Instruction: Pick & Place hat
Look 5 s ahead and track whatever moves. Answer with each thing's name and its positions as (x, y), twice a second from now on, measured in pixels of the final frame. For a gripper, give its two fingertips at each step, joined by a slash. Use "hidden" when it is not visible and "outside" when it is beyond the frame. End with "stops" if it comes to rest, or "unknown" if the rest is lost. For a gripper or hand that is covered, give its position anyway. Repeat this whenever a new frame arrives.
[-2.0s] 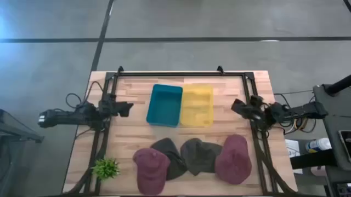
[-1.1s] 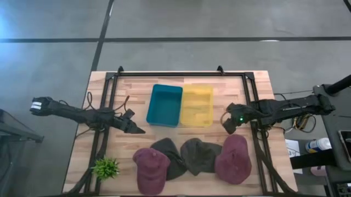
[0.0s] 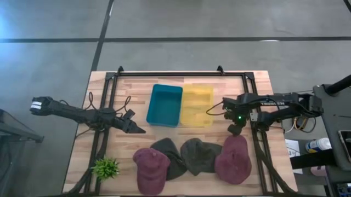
maroon baseball cap: (234, 160) (233, 166) (233, 166) (230, 164) (224, 159) (219, 154) (201, 137) (200, 111) (206, 97) (203, 120) (201, 129)
robot's left gripper: (146, 133)/(145, 132) (146, 132)/(146, 132) (146, 132)/(146, 132) (146, 132)/(146, 132) (148, 126)/(148, 125) (149, 120)/(147, 120) (152, 118)/(150, 118) (159, 122)/(156, 124) (169, 123)/(168, 126) (187, 122)/(186, 126) (205, 132)/(205, 138)
robot's right gripper: (234, 137)/(237, 133) (235, 143)/(237, 141) (232, 145)/(234, 142) (235, 150)/(236, 149) (232, 147)/(232, 147) (230, 139)/(230, 139) (222, 124)/(222, 124) (219, 108)/(219, 108) (218, 112)/(218, 112) (219, 131)/(219, 131) (217, 139)/(217, 139)

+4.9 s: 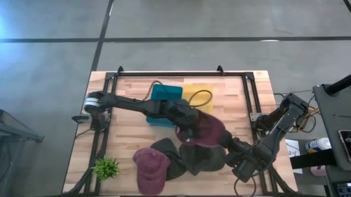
maroon baseball cap: (201, 129) (202, 131) (202, 129) (205, 127) (203, 127) (206, 131) (203, 134) (200, 136) (199, 136) (199, 131) (200, 129)
robot's left gripper: (201, 132)/(201, 137) (208, 128)/(209, 135) (200, 115)/(201, 123) (181, 106)/(183, 114) (176, 116)/(178, 124) (195, 122)/(196, 130) (204, 129)/(205, 136) (199, 130)/(200, 138) (193, 128)/(194, 136) (169, 125)/(171, 132) (168, 138)/(170, 146)
robot's right gripper: (218, 138)/(218, 138) (218, 140)/(218, 140) (218, 140)/(218, 140) (221, 138)/(221, 138) (220, 139)/(220, 139) (217, 142)/(217, 142) (210, 145)/(210, 144) (208, 145)/(207, 145) (208, 145)/(208, 144) (209, 143)/(209, 142) (209, 142)/(209, 141)

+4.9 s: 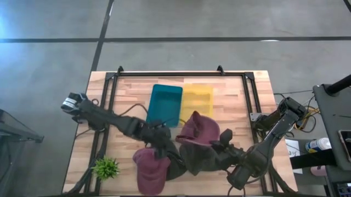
maroon baseball cap: (199, 130) (202, 126) (210, 121) (210, 124) (211, 124) (212, 124) (214, 122) stops
robot's left gripper: (168, 138)/(170, 146) (169, 129)/(171, 138) (174, 125)/(177, 134) (182, 123)/(185, 131) (189, 124)/(191, 132) (198, 126)/(198, 135) (199, 131)/(199, 140) (200, 126)/(200, 135) (202, 127)/(202, 137) (206, 129)/(206, 139) (207, 125)/(207, 135)
robot's right gripper: (209, 142)/(209, 141) (214, 135)/(214, 133) (222, 124)/(222, 124) (229, 122)/(229, 122) (232, 120)/(232, 120) (233, 118)/(233, 118) (236, 116)/(236, 116) stops

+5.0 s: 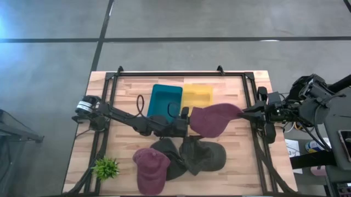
maroon baseball cap: (213, 120) (214, 120) (211, 115) (204, 107) (197, 98) (195, 101) (192, 104) (193, 109) stops
robot's left gripper: (207, 125)/(207, 135) (208, 131)/(208, 134) (206, 134)/(206, 134) (193, 106)/(193, 107) (200, 95)/(201, 95) (190, 106)/(190, 106) (193, 104)/(193, 104) (193, 109)/(193, 109) (199, 101)/(199, 103) (187, 97)/(189, 101) (175, 101)/(179, 105)
robot's right gripper: (236, 114)/(236, 114) (235, 114)/(235, 114) (235, 109)/(237, 102) (241, 102)/(244, 95) (238, 109)/(241, 103) (237, 112)/(239, 107) (235, 111)/(238, 107) (234, 112)/(237, 109) (234, 114)/(237, 110) (234, 119)/(238, 114) (232, 122)/(236, 117)

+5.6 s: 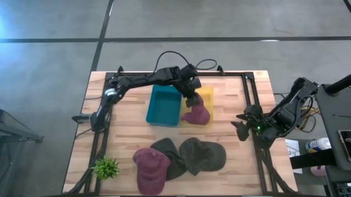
maroon baseball cap: (196, 111) (197, 106) stops
robot's left gripper: (198, 100)/(199, 103) (207, 87)/(207, 87) (211, 90)/(211, 90) (207, 91)/(207, 92) (200, 75)/(202, 81) (185, 87)/(186, 92) (192, 90)/(193, 95) (189, 81)/(190, 86) (191, 120)/(193, 125) (162, 153)/(165, 158) (148, 145)/(148, 151)
robot's right gripper: (231, 122)/(236, 117) (233, 120)/(238, 115) (233, 120)/(238, 116) (232, 121)/(237, 117) (232, 121)/(237, 117) (232, 121)/(237, 116) (232, 121)/(237, 116) (233, 125)/(238, 120) (225, 144)/(228, 137) (214, 163)/(216, 156) (197, 166)/(200, 160)

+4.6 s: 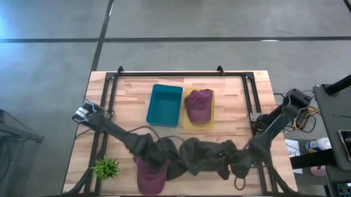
maroon baseball cap: (151, 170) (151, 170) (151, 170) (151, 171) (151, 173) (151, 175) (173, 147) (197, 114) (194, 112) (196, 114) (197, 114)
robot's left gripper: (154, 153)/(157, 159) (150, 146)/(149, 152) (154, 146)/(153, 151) (154, 152)/(153, 157) (154, 158)/(153, 162) (152, 161)/(152, 162) (172, 144)/(172, 145) (199, 106)/(199, 107) (190, 105)/(190, 106) (201, 111)/(201, 112) (205, 109)/(204, 110)
robot's right gripper: (210, 164)/(213, 157) (196, 167)/(199, 161) (193, 170)/(197, 164) (194, 169)/(197, 163) (194, 169)/(198, 163) (196, 167)/(199, 160) (218, 151)/(221, 145) (228, 141)/(230, 136) (228, 139)/(230, 135) stops

